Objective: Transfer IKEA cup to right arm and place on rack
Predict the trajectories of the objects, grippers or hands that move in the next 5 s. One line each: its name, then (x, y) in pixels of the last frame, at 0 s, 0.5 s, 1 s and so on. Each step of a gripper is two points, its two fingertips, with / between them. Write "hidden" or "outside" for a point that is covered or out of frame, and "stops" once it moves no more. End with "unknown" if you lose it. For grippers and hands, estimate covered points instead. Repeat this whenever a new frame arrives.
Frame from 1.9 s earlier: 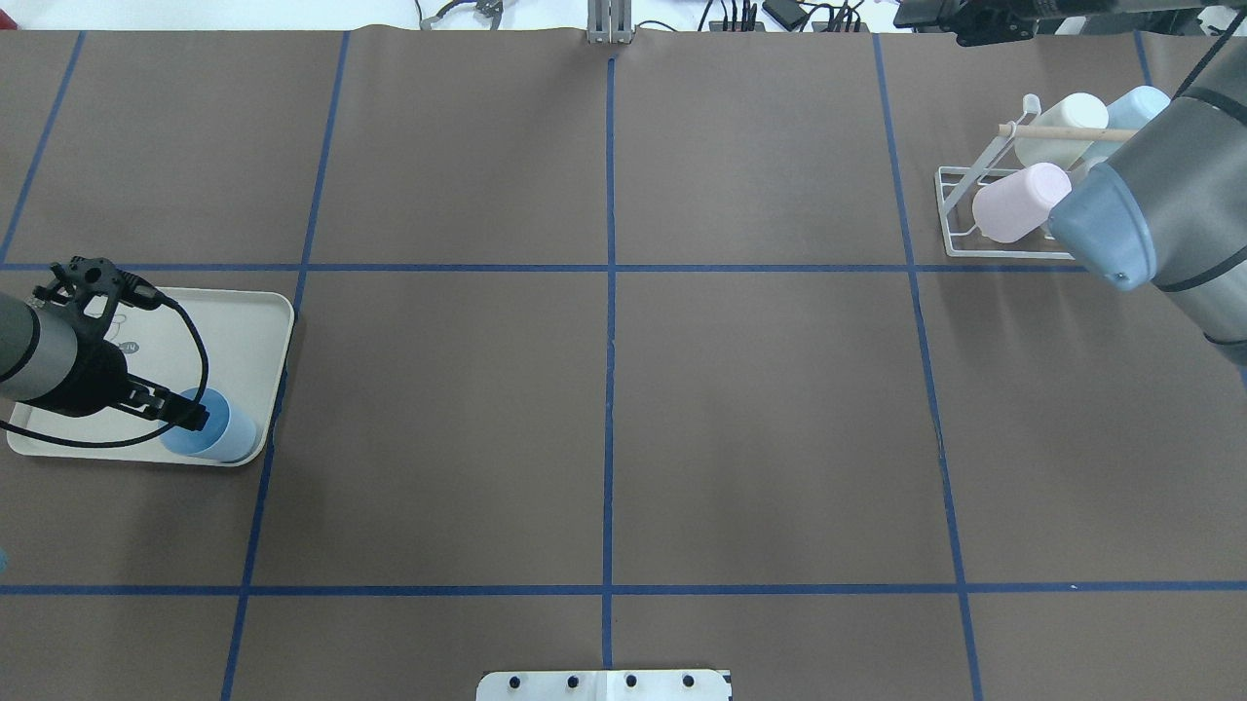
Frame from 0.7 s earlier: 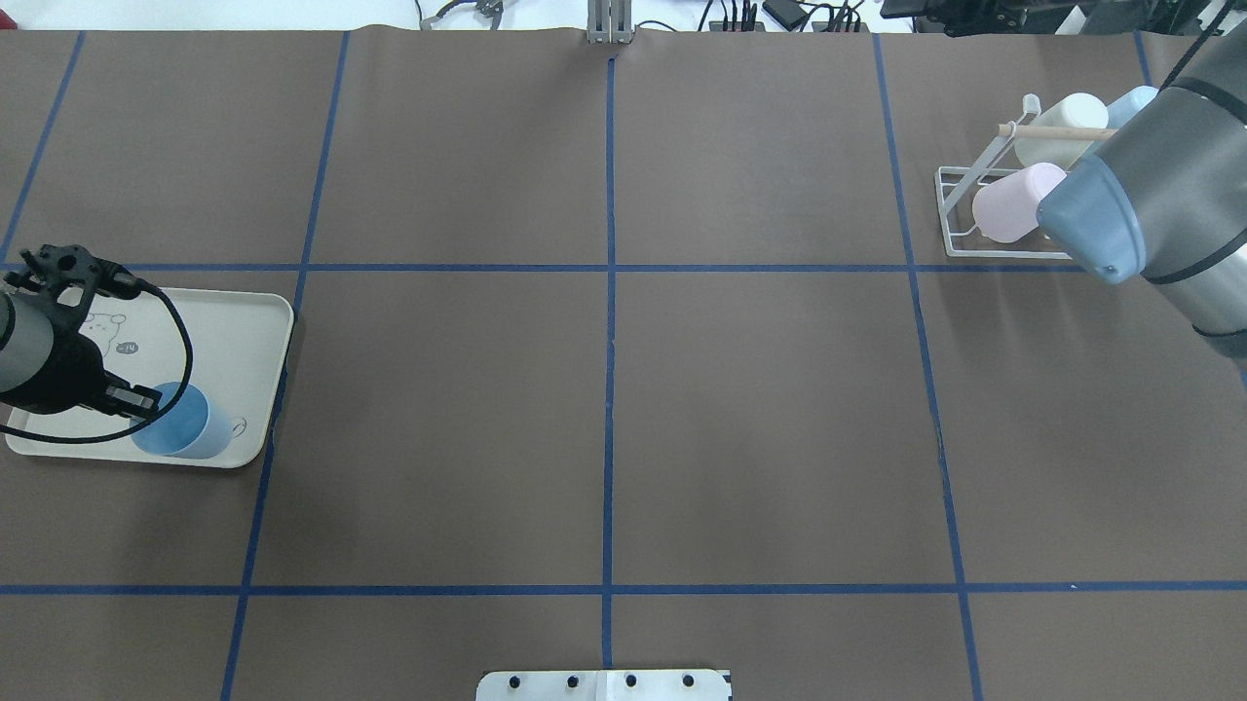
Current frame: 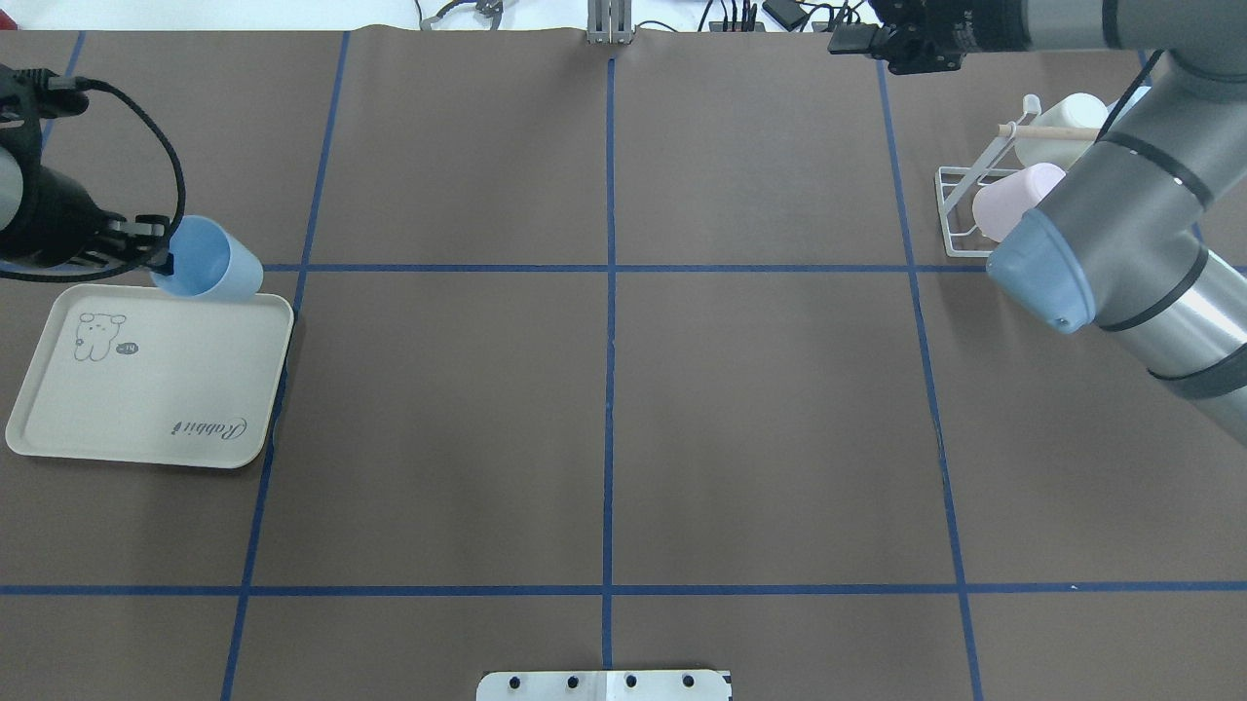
light blue cup: (207, 261) (272, 183) (324, 107) (334, 44) (375, 43) (443, 59) (487, 74) (523, 79) (542, 88) (554, 98) (566, 114)
robot's left gripper: (168, 263)/(171, 263) (249, 190)/(251, 189) (303, 144)/(304, 142) (318, 85)/(317, 82) (380, 97)/(378, 94) (457, 115)/(455, 113) (495, 130)/(493, 127) (530, 132)/(529, 129) (548, 136)/(546, 133) (561, 150)/(559, 147) (571, 159)/(570, 156)
robot's right gripper: outside/(829, 40) (676, 25)/(725, 95) (636, 50)/(675, 123) (625, 38)/(660, 117) (585, 20)/(619, 107) (575, 11)/(595, 106) (574, 31)/(596, 119) (566, 50)/(594, 130) stops

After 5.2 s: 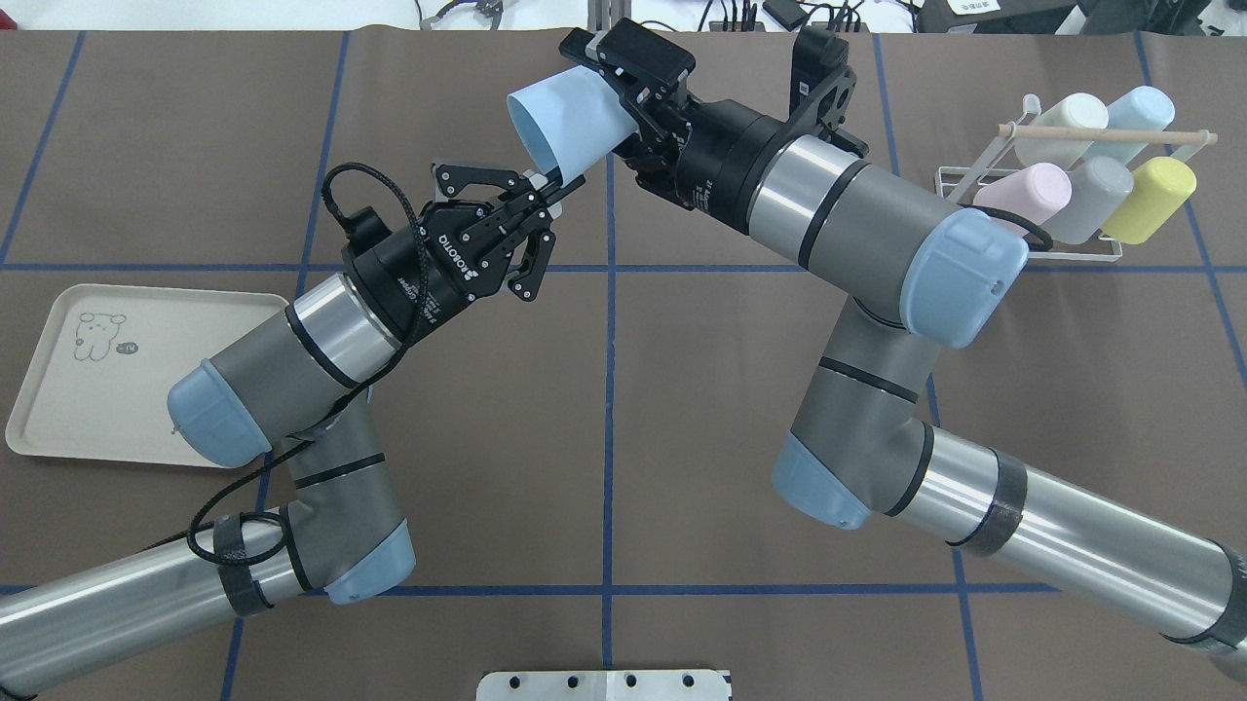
light blue cup: (573, 123) (575, 125) (576, 123) (578, 124) (574, 126) (579, 113) (621, 68) (731, 21) (820, 18) (910, 15) (982, 21)
robot's left gripper: (578, 170)/(577, 168) (580, 174)/(579, 171) (582, 171)/(581, 168) (585, 171)/(583, 168) (586, 172)/(583, 165) (596, 202)/(555, 132) (584, 210)/(526, 115) (519, 210)/(459, 117) (485, 192)/(446, 104) (461, 190)/(458, 119) (389, 173)/(421, 115)
robot's right gripper: (570, 45)/(598, 125) (571, 46)/(598, 125) (571, 46)/(598, 124) (570, 49)/(595, 121) (568, 56)/(587, 113) (567, 49)/(586, 107) outside/(628, 51) outside outside outside outside

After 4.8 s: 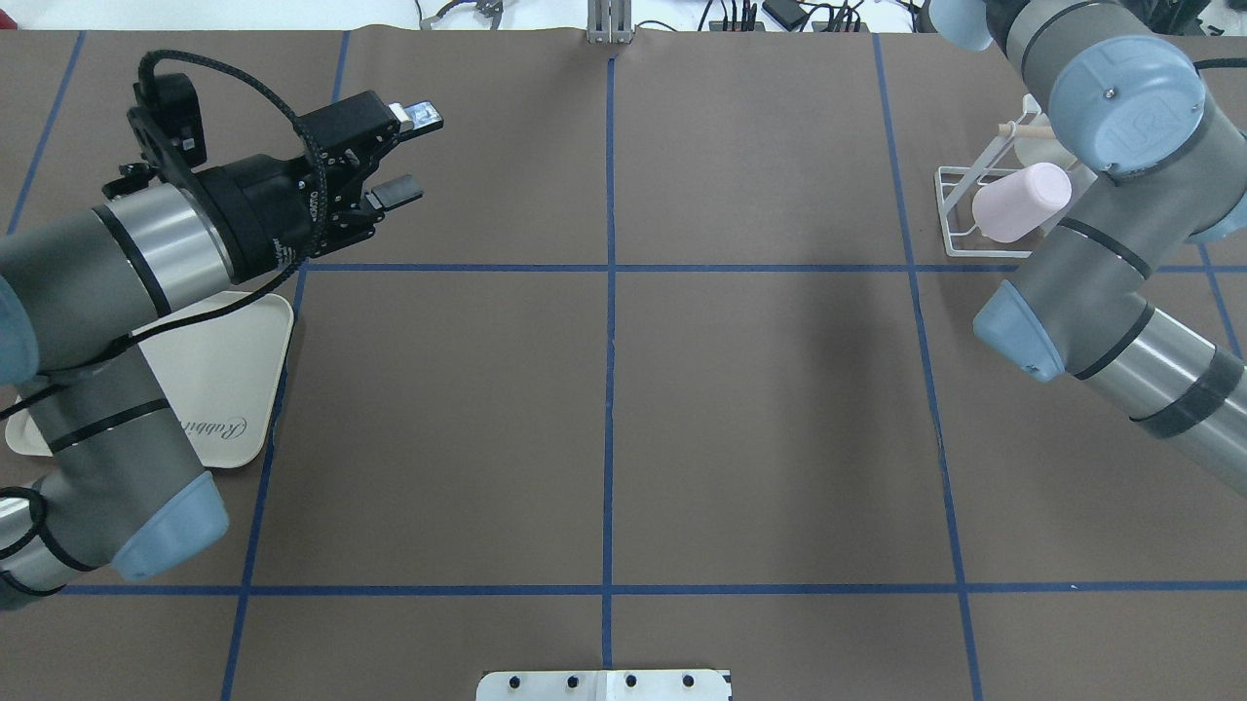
light blue cup: (964, 14) (1009, 32) (1031, 48) (1032, 55) (1030, 58) (1025, 64) (1022, 73) (1025, 80) (1026, 87) (1027, 93) (1021, 101)
robot's left gripper: (417, 180)/(435, 116) (333, 178)/(379, 138) (278, 189)/(331, 162) stops
robot's right gripper: outside outside (1016, 14)/(1078, 12) (1014, 28)/(1073, 26) (1012, 30)/(1071, 28) (1007, 37)/(1066, 35) (1000, 48)/(1058, 46) (1009, 57)/(1066, 55) (1013, 63)/(1070, 61) (1008, 69)/(1065, 67) (1002, 77)/(1058, 75)

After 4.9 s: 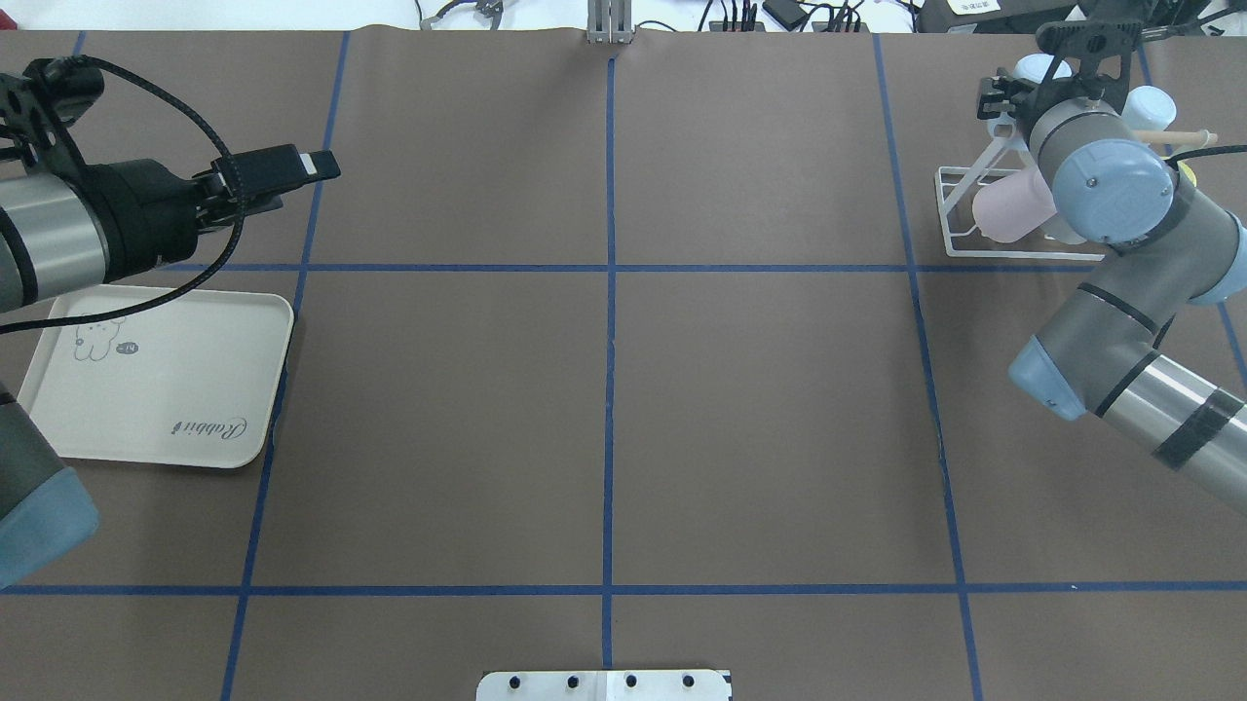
light blue cup: (1021, 101) (1017, 106) (1002, 124) stops
robot's left gripper: (280, 193)/(333, 165) (280, 193)/(333, 165) (280, 193)/(333, 165) (277, 190)/(330, 163) (202, 166)/(261, 151) (38, 122)/(112, 138) outside outside outside outside outside
robot's right gripper: (1002, 77)/(1059, 74) (999, 79)/(1058, 76) (984, 85)/(1063, 81) (1006, 59)/(1087, 54) (1125, 16)/(1221, 4) outside outside outside outside outside outside

